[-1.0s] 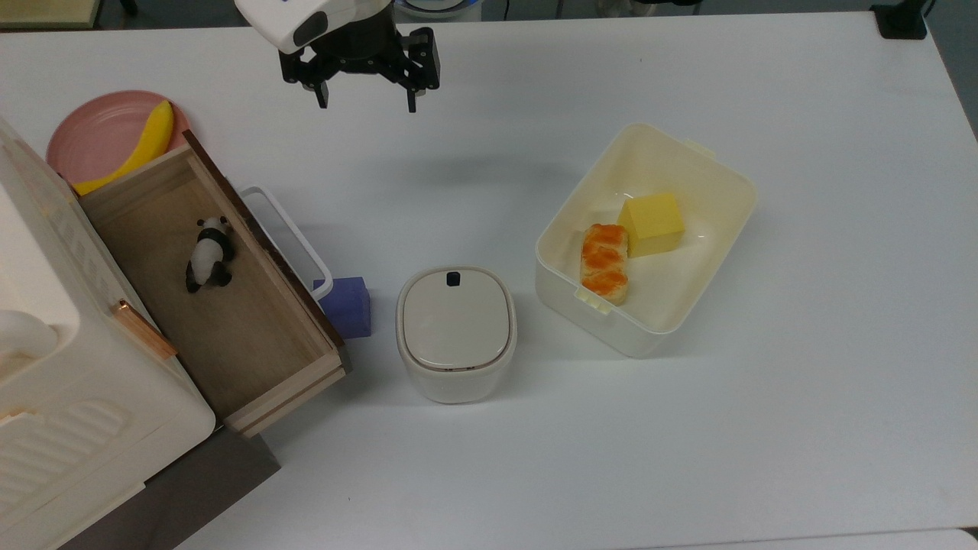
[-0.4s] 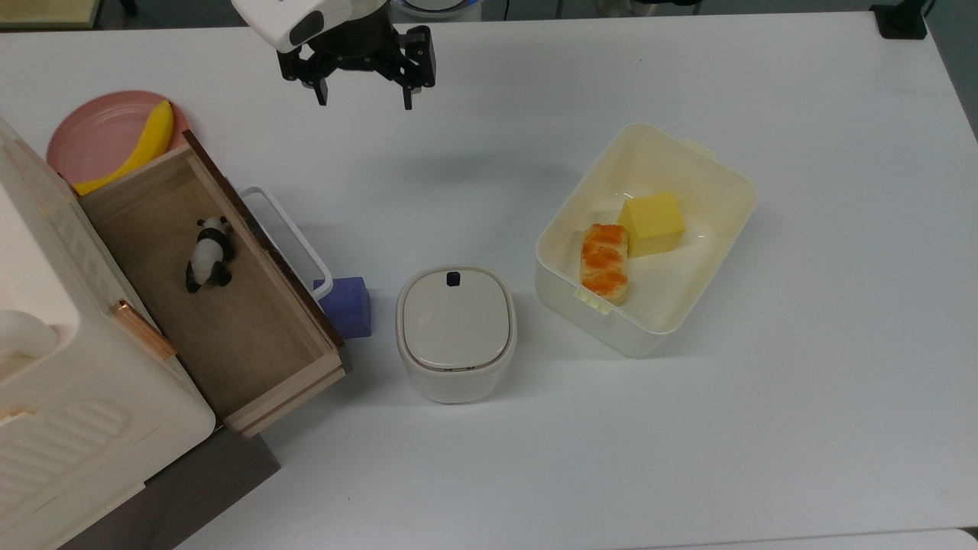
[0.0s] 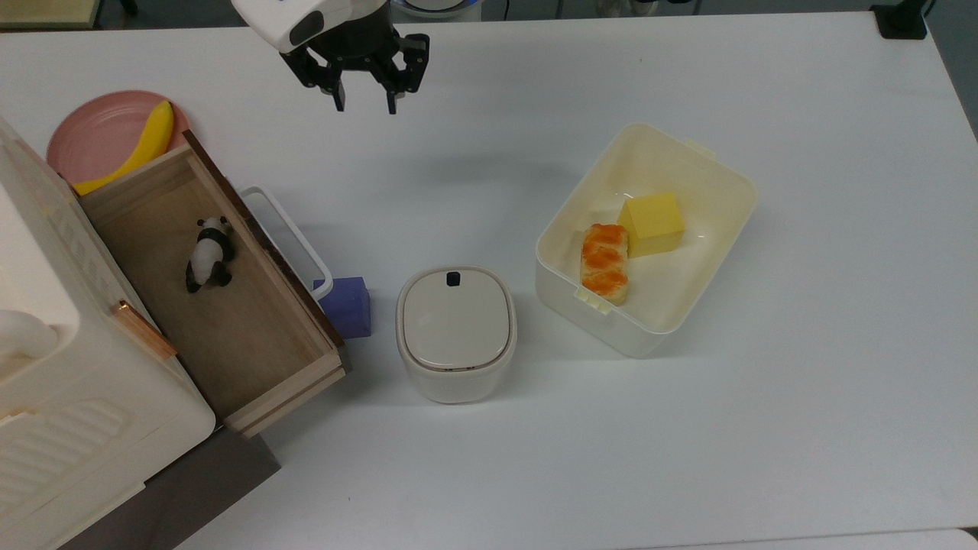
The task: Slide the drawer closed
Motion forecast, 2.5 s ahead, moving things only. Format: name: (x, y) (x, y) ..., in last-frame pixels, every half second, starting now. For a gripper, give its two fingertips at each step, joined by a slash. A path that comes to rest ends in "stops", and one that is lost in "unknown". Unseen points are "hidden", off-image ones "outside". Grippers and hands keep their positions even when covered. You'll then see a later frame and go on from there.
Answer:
wooden drawer with white handle: (211, 286) (211, 286) (211, 286) (168, 305) (101, 347) (98, 350)
toy panda: (209, 255) (209, 255) (209, 255) (174, 270) hidden hidden
gripper: (342, 105)/(393, 108) (385, 118)/(385, 119) (370, 190)/(370, 190) (266, 253)/(266, 253) (177, 272)/(178, 273) (241, 238)/(242, 239)

